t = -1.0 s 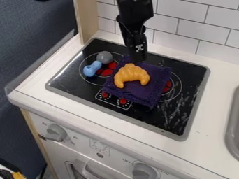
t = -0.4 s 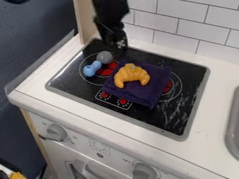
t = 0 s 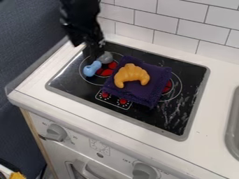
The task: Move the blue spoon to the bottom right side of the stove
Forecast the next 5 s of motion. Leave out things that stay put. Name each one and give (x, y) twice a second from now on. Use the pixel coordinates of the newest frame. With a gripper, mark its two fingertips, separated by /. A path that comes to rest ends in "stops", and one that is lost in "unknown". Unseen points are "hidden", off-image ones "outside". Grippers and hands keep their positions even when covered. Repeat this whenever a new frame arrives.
blue spoon with grey bowl: (98, 64) (98, 64) (98, 64) (108, 63) (124, 63) (139, 62) (160, 78) (167, 107) (169, 116) (172, 118) (173, 119)
toy croissant: (131, 75) (131, 75) (131, 75) (131, 75) (131, 75) (131, 75) (131, 75) (131, 75) (131, 75) (129, 72) (128, 71)
purple cloth: (137, 82) (137, 82) (137, 82) (137, 82) (137, 82) (137, 82) (137, 82) (137, 82) (137, 81) (134, 79) (133, 78)
black robot gripper: (76, 45)/(95, 59) (73, 56)/(96, 67) (77, 66)/(100, 75) (89, 68)/(110, 77) (106, 67)/(126, 75) (124, 66)/(142, 74) (144, 86)/(162, 95) (152, 117)/(169, 125) (153, 126)/(170, 136) (142, 113)/(168, 129) (144, 98)/(174, 114)

